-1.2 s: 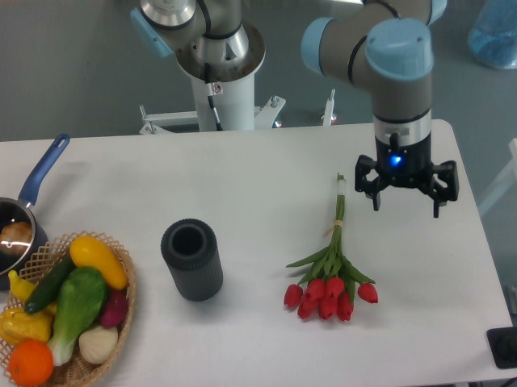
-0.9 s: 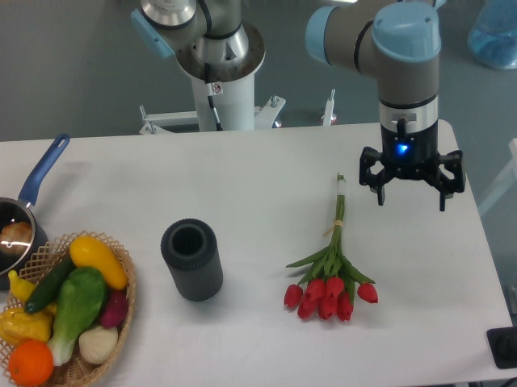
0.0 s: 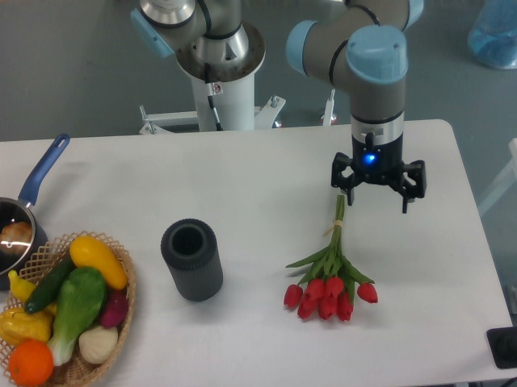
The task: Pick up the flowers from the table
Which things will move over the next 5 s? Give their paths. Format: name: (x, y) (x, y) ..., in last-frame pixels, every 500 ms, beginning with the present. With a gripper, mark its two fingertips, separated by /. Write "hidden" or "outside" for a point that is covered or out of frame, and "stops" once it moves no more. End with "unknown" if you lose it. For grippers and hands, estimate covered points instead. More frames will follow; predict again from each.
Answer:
bouquet of red tulips: (332, 258) (332, 258) (332, 258) (332, 258) (332, 258) (332, 258) (331, 259) (334, 259) (340, 260) (341, 263) (340, 267)
gripper: (404, 209)/(354, 202) (376, 212)/(332, 203) (363, 233)/(321, 222) (362, 247)/(319, 238) (355, 249)/(314, 239) (353, 257)/(312, 247) (351, 259)/(314, 250) (340, 258)/(327, 255) (347, 262)/(334, 259) (370, 254)/(355, 251) (355, 265)/(338, 261)

